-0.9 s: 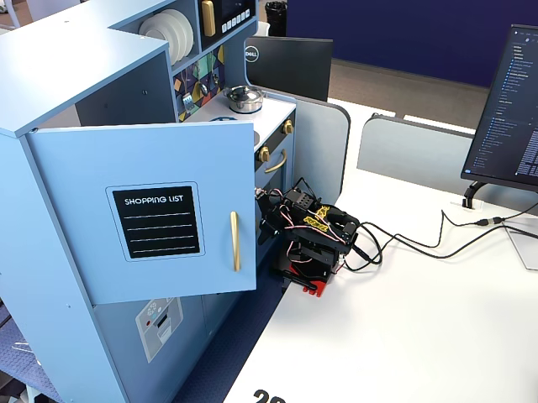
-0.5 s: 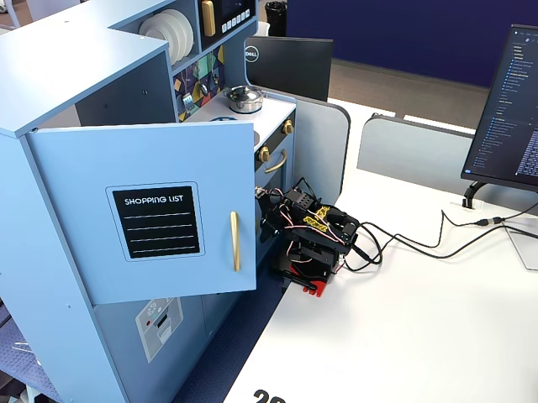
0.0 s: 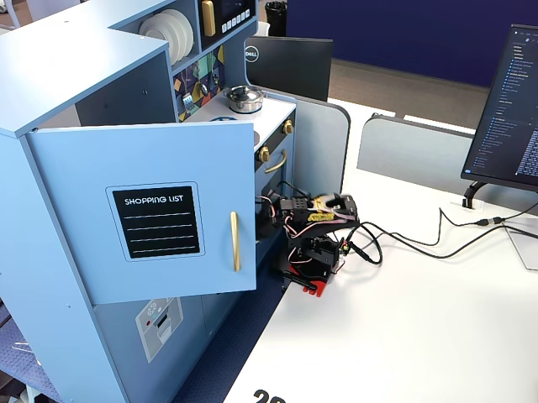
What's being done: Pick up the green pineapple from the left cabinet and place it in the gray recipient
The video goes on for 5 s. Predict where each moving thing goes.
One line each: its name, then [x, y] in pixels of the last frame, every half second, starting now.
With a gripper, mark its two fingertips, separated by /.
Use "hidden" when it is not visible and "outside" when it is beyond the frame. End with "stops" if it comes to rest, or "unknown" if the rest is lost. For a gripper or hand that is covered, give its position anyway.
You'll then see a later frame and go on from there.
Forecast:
green toy pineapple: hidden hidden hidden hidden hidden hidden hidden [223, 129] [213, 113] hidden hidden
black robot gripper: [229, 244]/[237, 250] [206, 230]/[212, 239] [202, 212]/[209, 230] [196, 206]/[203, 227] [181, 208]/[187, 227] [171, 215]/[176, 229] [187, 200]/[191, 214] [223, 126]/[215, 136] [211, 108]/[201, 121] [199, 129]/[192, 142] [209, 160]/[207, 172]

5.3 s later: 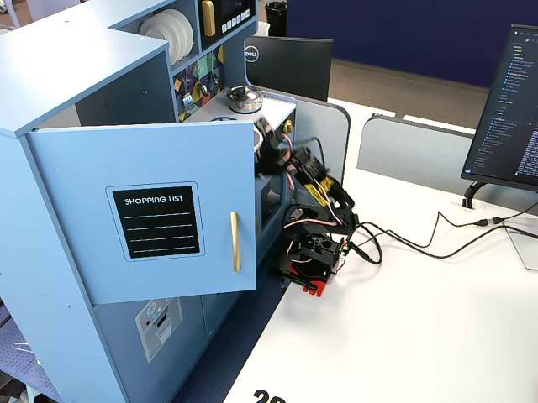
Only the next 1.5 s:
black robot gripper: [221, 175]/[221, 186] [231, 200]/[236, 208] [241, 226]/[250, 230] [247, 242]/[259, 243]

